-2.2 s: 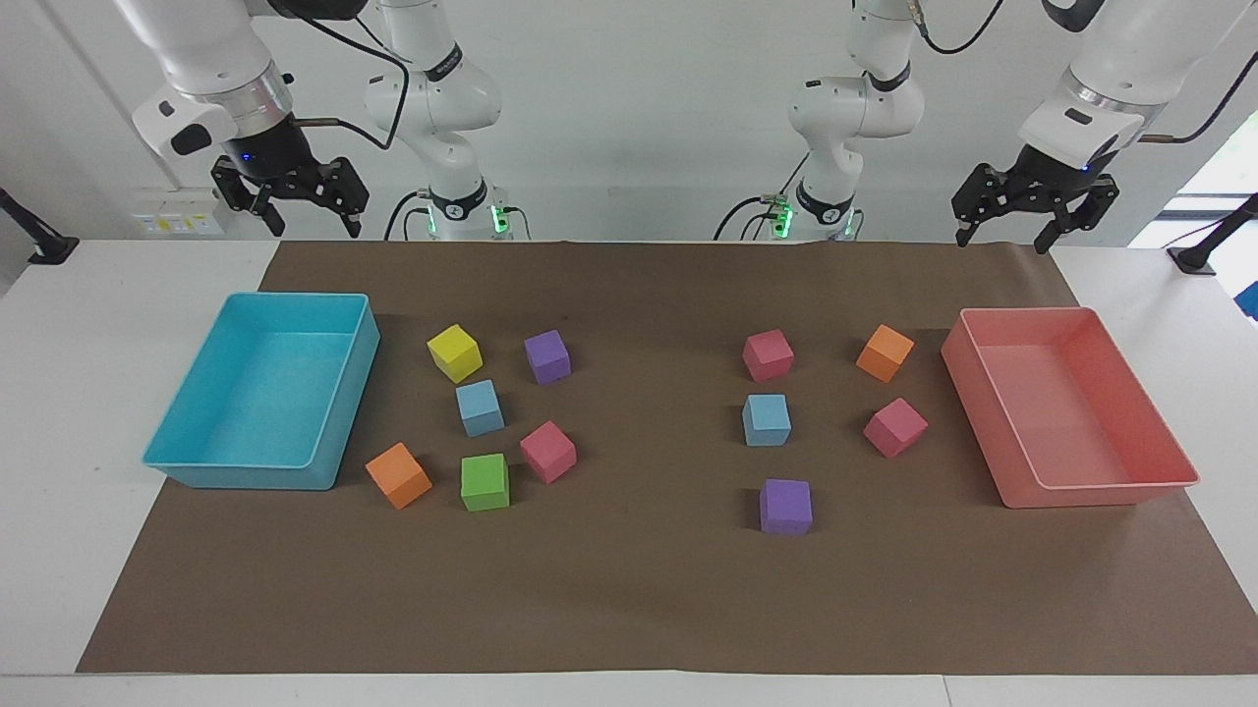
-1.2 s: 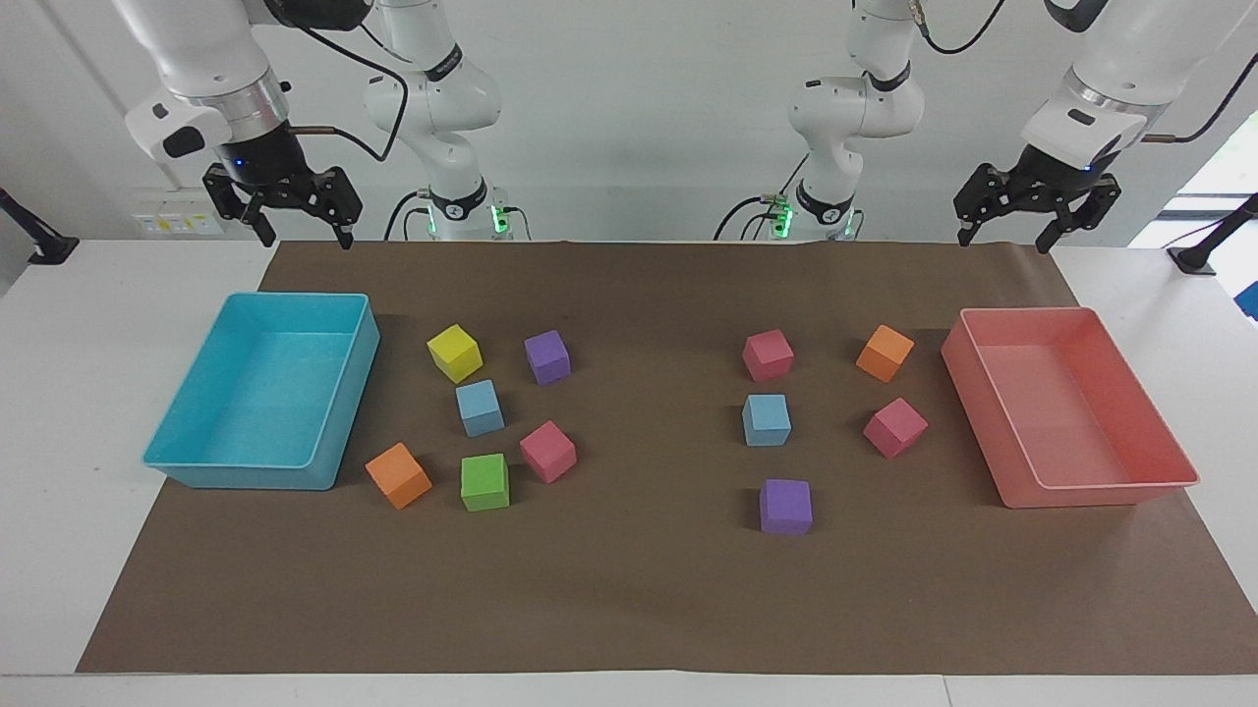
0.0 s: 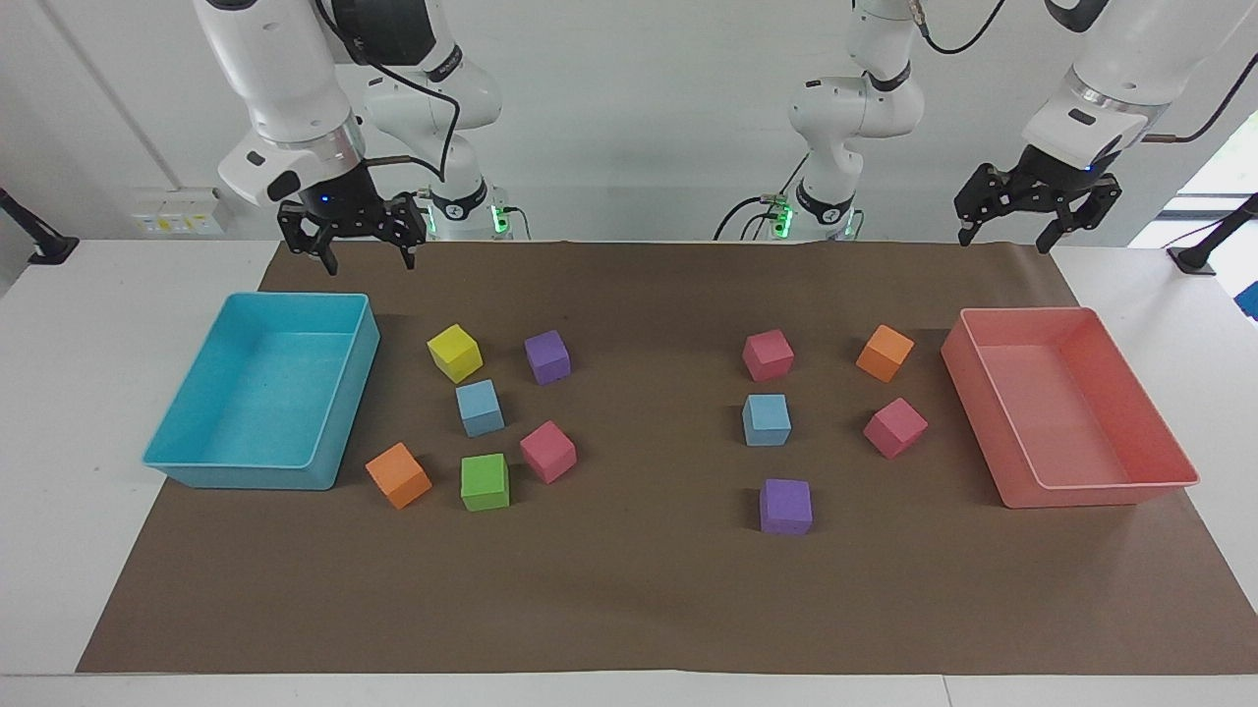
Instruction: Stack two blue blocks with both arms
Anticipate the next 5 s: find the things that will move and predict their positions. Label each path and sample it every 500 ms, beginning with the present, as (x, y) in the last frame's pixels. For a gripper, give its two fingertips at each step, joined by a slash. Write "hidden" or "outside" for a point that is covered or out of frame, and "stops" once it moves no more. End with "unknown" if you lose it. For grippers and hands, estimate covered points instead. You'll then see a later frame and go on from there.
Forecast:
light blue block: (480, 407) (480, 407) (480, 407) (480, 407) (480, 407) (480, 407) (473, 409) (466, 399) (467, 358) (512, 356) (579, 361)
robot's right gripper: (335, 268)/(406, 264) (386, 335)/(449, 319) (417, 373)/(473, 351) (448, 395)/(499, 372) (456, 410)/(504, 387) (455, 413)/(503, 391) (464, 412)/(495, 399) (450, 401)/(481, 392) (447, 354)/(481, 348) (503, 351)/(536, 344) (567, 355)/(599, 350)

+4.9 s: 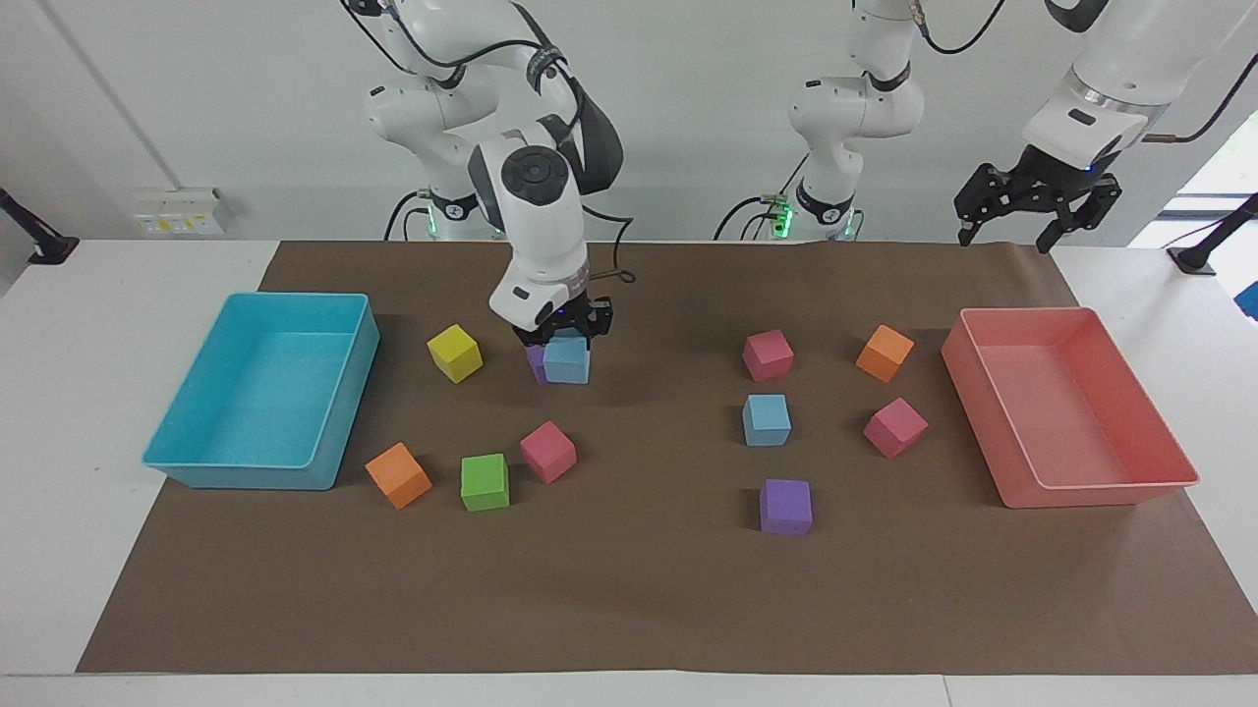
light blue block: (566, 357) (628, 373) (673, 387) (679, 395) stops
robot's left gripper: (970, 242)/(1044, 247) (970, 242)/(1044, 247) (970, 242)/(1044, 247) (970, 242)/(1044, 247) (970, 242)/(1044, 247) (970, 241)/(1043, 247) (962, 240)/(1035, 246) (961, 239)/(1034, 246) (936, 257)/(1009, 265) (883, 306)/(952, 313) (829, 355)/(892, 359)
robot's right gripper: (552, 353)/(585, 348) (612, 369)/(644, 366) (659, 385)/(690, 380) (664, 393)/(694, 388) (660, 396)/(689, 390) (657, 398)/(694, 390) (650, 396)/(701, 385) (607, 386)/(663, 376) (590, 386)/(642, 371) (601, 391)/(644, 376) (624, 388)/(630, 386)

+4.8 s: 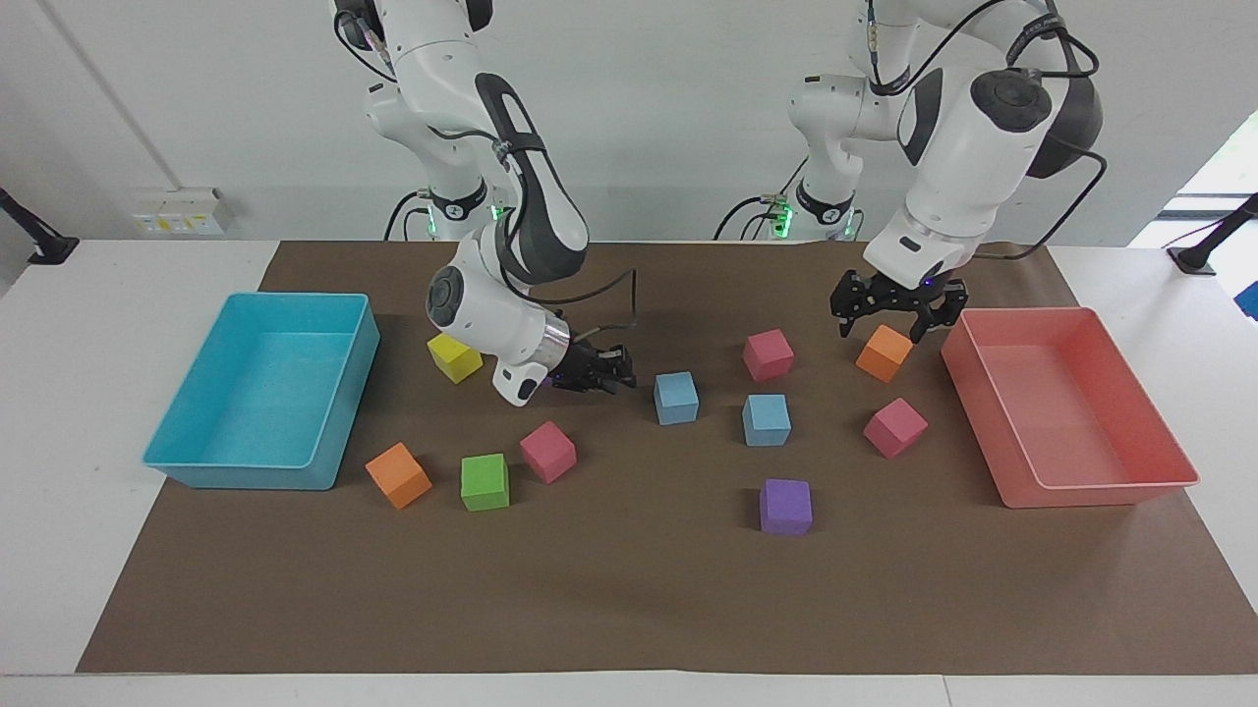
light blue block: (767, 420) (767, 420) (767, 420) (767, 420) (767, 420) (767, 420) (768, 420) (771, 418) (756, 393) (703, 377) (690, 380)
robot's left gripper: (847, 336)/(912, 341) (784, 387)/(843, 390) (756, 410)/(812, 413) (749, 420)/(803, 423) (738, 424)/(790, 425) (739, 424)/(791, 424) (747, 428)/(784, 427) (756, 426)/(788, 425) (736, 400)/(769, 395) (681, 385)/(713, 380) (670, 388)/(703, 384)

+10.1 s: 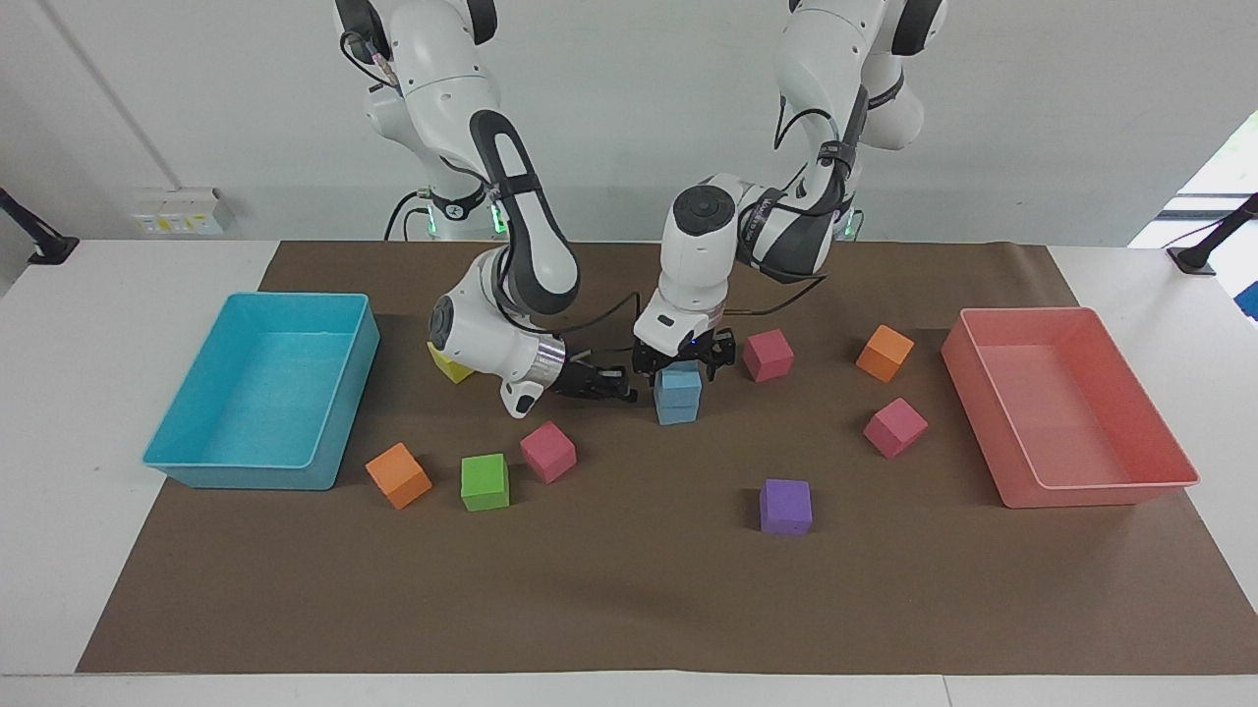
robot's left gripper: (653, 384)/(707, 379) (653, 384)/(707, 379) (655, 386)/(702, 379) (663, 387)/(694, 382) (664, 386)/(694, 380) (664, 387)/(694, 379) (654, 385)/(705, 373) (703, 358)/(760, 349) (828, 318)/(890, 319) (932, 276)/(1001, 282) (967, 242)/(1039, 248)
robot's right gripper: (633, 399)/(633, 399) (633, 399)/(633, 399) (633, 399)/(633, 399) (632, 398)/(633, 398) (633, 398)/(633, 398) (633, 398)/(633, 398) (633, 398)/(633, 398) (632, 398)/(632, 398) (601, 390)/(606, 389) (497, 370)/(549, 364) (381, 318)/(450, 319)

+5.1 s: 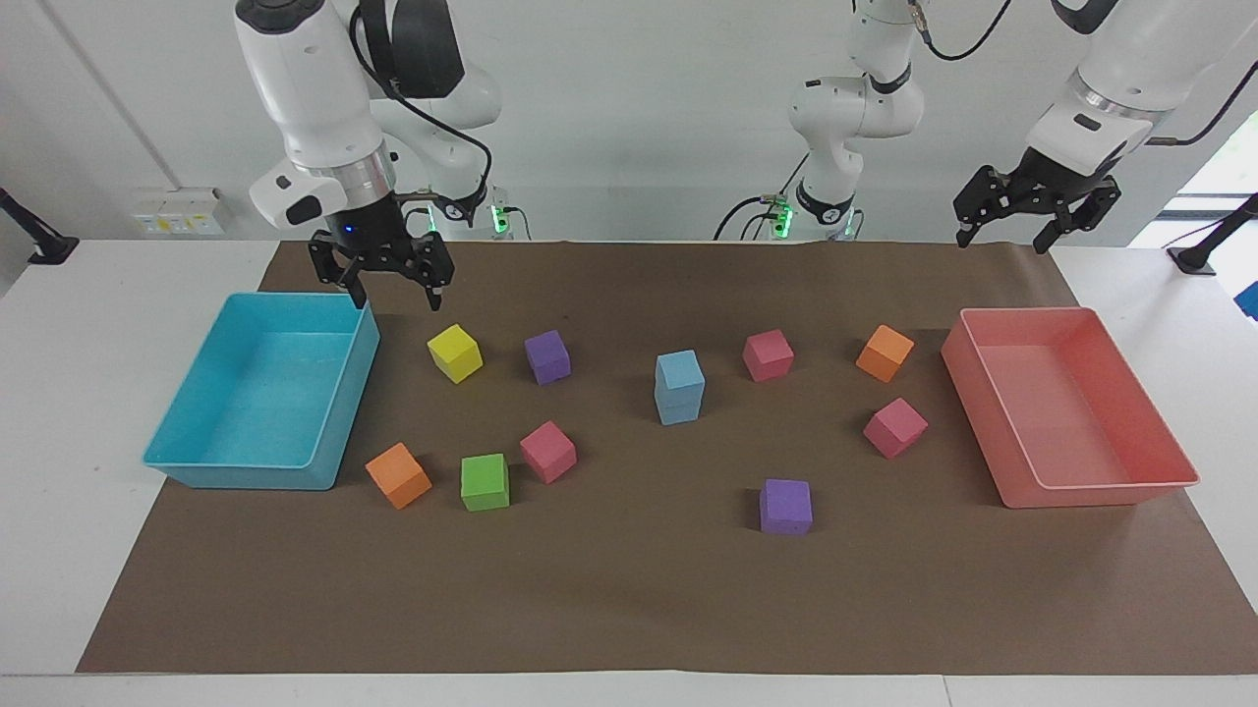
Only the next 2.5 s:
robot's right gripper: (364, 303)/(433, 305) (303, 242)/(373, 248) (278, 228)/(347, 233) (274, 219)/(346, 222) stops

